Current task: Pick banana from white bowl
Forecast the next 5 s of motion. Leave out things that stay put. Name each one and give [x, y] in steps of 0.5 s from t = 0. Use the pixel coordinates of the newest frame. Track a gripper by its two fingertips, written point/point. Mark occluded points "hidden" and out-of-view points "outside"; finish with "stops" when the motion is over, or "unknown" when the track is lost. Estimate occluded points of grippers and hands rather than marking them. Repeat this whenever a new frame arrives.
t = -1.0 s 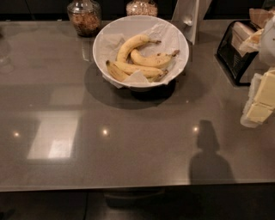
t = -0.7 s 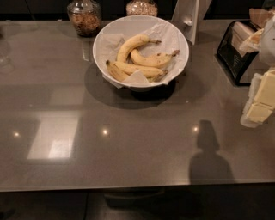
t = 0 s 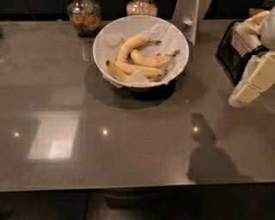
robot gripper: [237, 28]/[232, 104] [220, 14]/[211, 82] [209, 10]/[201, 76] [201, 10]/[194, 73] [182, 15]/[180, 64] [168, 24]/[168, 58] [161, 42]/[162, 58] [159, 50]/[162, 66] [158, 53]/[162, 69] [156, 55]/[160, 70] [155, 56]/[159, 70]

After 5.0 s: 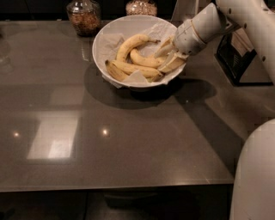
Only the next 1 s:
yellow banana: [153, 60] [155, 59] [159, 55]
robot gripper: [155, 56]/[159, 70] [156, 54]/[160, 68] [160, 49]/[163, 64]

